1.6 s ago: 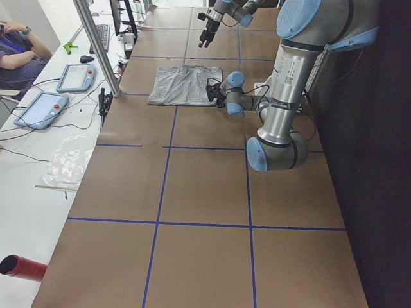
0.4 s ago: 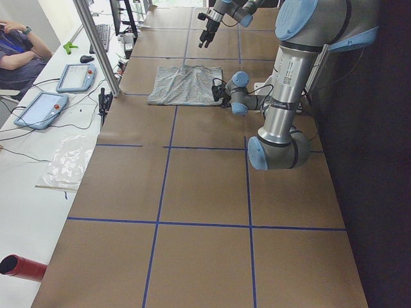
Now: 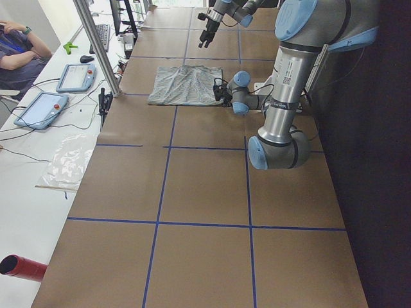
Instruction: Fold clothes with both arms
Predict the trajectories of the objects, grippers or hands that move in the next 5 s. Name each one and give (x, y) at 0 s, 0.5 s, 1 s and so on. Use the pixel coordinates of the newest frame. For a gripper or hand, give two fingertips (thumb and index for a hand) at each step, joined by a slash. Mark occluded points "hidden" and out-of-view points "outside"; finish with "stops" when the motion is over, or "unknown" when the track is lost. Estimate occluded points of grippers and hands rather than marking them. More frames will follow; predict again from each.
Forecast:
hand (with wristwatch) on the left: (4, 26)/(0, 22) (4, 27)/(0, 23) (4, 28)/(1, 24) (4, 28)/(1, 25) (4, 29)/(2, 28) (4, 30)/(2, 31) (4, 30)/(2, 32) (4, 29)/(2, 31) (4, 29)/(2, 30) (4, 29)/(1, 27) (4, 27)/(1, 25)
robot's left gripper: (223, 104)/(221, 97) (223, 103)/(221, 98) (222, 103)/(221, 98) (221, 100)/(221, 100) (221, 97)/(221, 97) stops
robot's right gripper: (199, 48)/(204, 48) (199, 48)/(204, 48) (199, 48)/(204, 48) (201, 52)/(207, 52) (208, 68)/(214, 65) (211, 76)/(217, 72) (212, 77)/(218, 73) stops

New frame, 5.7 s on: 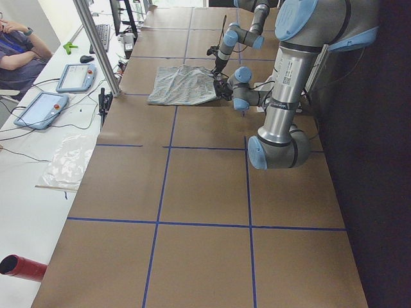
striped shirt: (185, 85) (184, 85) (193, 85) (207, 86) (209, 89) (205, 92) (202, 94) stops
robot's left gripper: (222, 95)/(222, 94) (222, 92)/(222, 91) (231, 75)/(230, 74) (235, 70)/(234, 69) (212, 75)/(212, 74) (194, 81)/(194, 81) (186, 92)/(186, 91) (185, 97)/(185, 97) (184, 100)/(184, 95) (180, 103)/(182, 90) (180, 103)/(182, 90)
robot's right gripper: (213, 79)/(214, 78) (213, 77)/(213, 76) (219, 62)/(219, 62) (227, 56)/(227, 56) (218, 63)/(219, 63) (207, 71)/(207, 71) (195, 74)/(195, 74) (188, 78)/(188, 78) (185, 79)/(187, 77) (185, 72)/(190, 66) (207, 71)/(210, 64)

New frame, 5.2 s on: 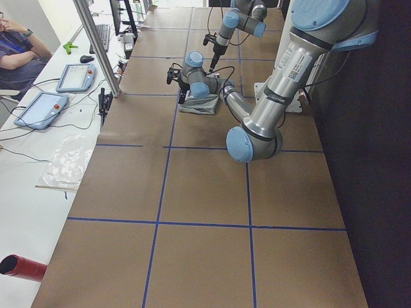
robot's right gripper: (212, 73)/(215, 65) (218, 78)/(219, 71) (217, 79)/(218, 72) (215, 82)/(216, 76) (209, 79)/(210, 78) (203, 75)/(203, 74) (200, 76)/(200, 75) (193, 71)/(195, 64) (194, 68)/(194, 59) (199, 74)/(198, 66) (204, 81)/(198, 71)

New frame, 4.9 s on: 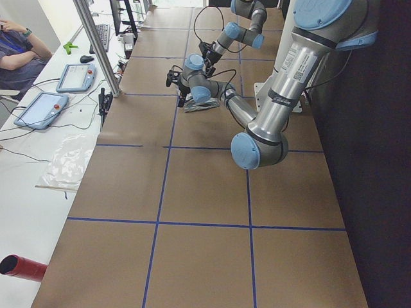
robot's right gripper: (202, 79)/(198, 69) (207, 84)/(199, 74) (207, 86)/(199, 77) (207, 88)/(199, 80) (208, 90)/(201, 81) (207, 89)/(201, 82) (200, 83)/(200, 83) (189, 77)/(189, 77) (174, 79)/(174, 78) (173, 80)/(172, 79) (173, 80)/(165, 71)

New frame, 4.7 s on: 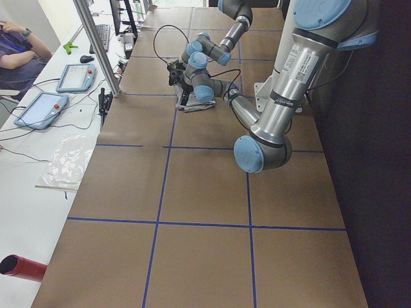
hand (with wristwatch) on the left: (3, 26)/(0, 22) (3, 26)/(0, 22) (3, 26)/(0, 22) (3, 26)/(0, 22) (3, 26)/(0, 22) (5, 24)/(1, 21) (10, 21)/(4, 19) (12, 20)/(8, 18) (15, 19)/(11, 16) stops
robot's left gripper: (182, 105)/(185, 91) (183, 103)/(186, 89) (186, 104)/(191, 90) (165, 122)/(175, 111) (152, 161)/(163, 147) (148, 197)/(158, 178) (149, 221)/(158, 199) (152, 227)/(161, 204) (157, 233)/(166, 210) (162, 237)/(170, 214) (175, 233)/(181, 209)
robot's right gripper: (174, 83)/(169, 77) (171, 74)/(162, 65) (166, 57)/(160, 50) (167, 33)/(163, 26) (185, 18)/(183, 12) (202, 9)/(201, 4) (208, 6)/(208, 1) (208, 10)/(208, 4) (210, 11)/(209, 5) stops

